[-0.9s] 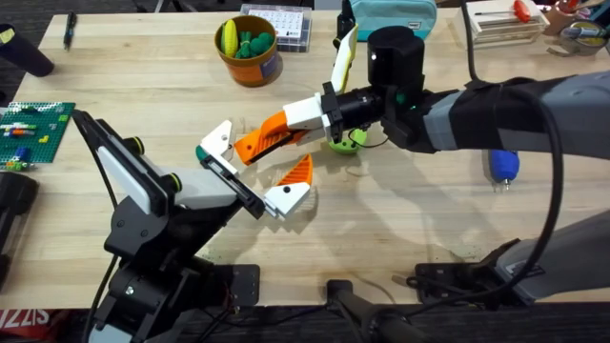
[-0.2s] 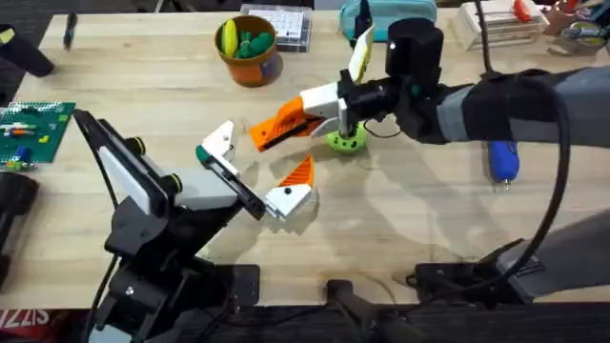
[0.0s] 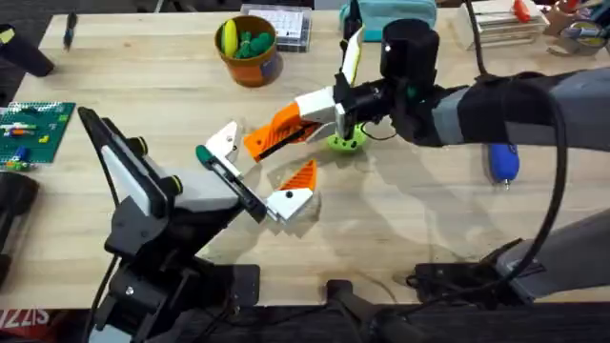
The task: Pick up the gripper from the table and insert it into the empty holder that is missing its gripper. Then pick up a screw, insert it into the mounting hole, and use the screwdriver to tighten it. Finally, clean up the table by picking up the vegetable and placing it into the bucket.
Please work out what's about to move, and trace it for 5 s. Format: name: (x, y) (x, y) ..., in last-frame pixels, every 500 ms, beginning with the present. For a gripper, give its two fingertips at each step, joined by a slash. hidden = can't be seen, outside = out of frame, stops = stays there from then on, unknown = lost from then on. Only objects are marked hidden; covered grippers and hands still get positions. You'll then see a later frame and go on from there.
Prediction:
orange gripper finger: (270, 138) (266, 139) (260, 138) (252, 136) (245, 133) (246, 133) (254, 139) stops
left gripper: (235, 122)/(315, 159) (238, 123)/(316, 160) (237, 123)/(315, 159) (232, 123)/(310, 154) (225, 122)/(305, 148) (227, 122)/(307, 149) (239, 123)/(315, 162) (238, 123)/(315, 160) (250, 123)/(315, 160) (262, 123)/(315, 160) (274, 123)/(315, 160)
right gripper: (265, 141)/(271, 146) (260, 140)/(267, 146) (253, 139)/(260, 145) (243, 136)/(250, 143) (234, 132)/(241, 140) (234, 131)/(242, 140) (240, 135)/(248, 143) (238, 134)/(246, 143) (238, 132)/(247, 144) (238, 129)/(249, 144) (237, 127)/(251, 145)

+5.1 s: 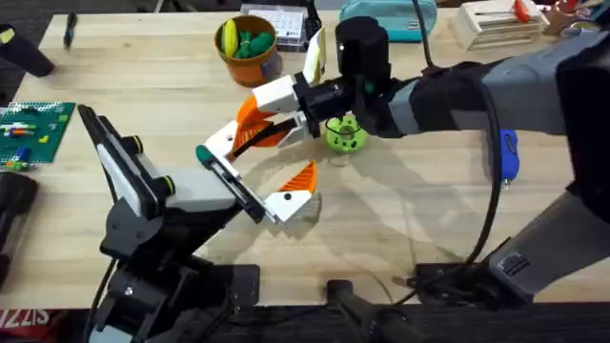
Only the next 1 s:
orange gripper finger: (253, 139) (266, 146) (268, 147)
left gripper: (274, 123)/(315, 160) (292, 136)/(327, 181) (295, 138)/(329, 184)
right gripper: (237, 127)/(251, 145) (243, 121)/(254, 132) (250, 98)/(264, 125)

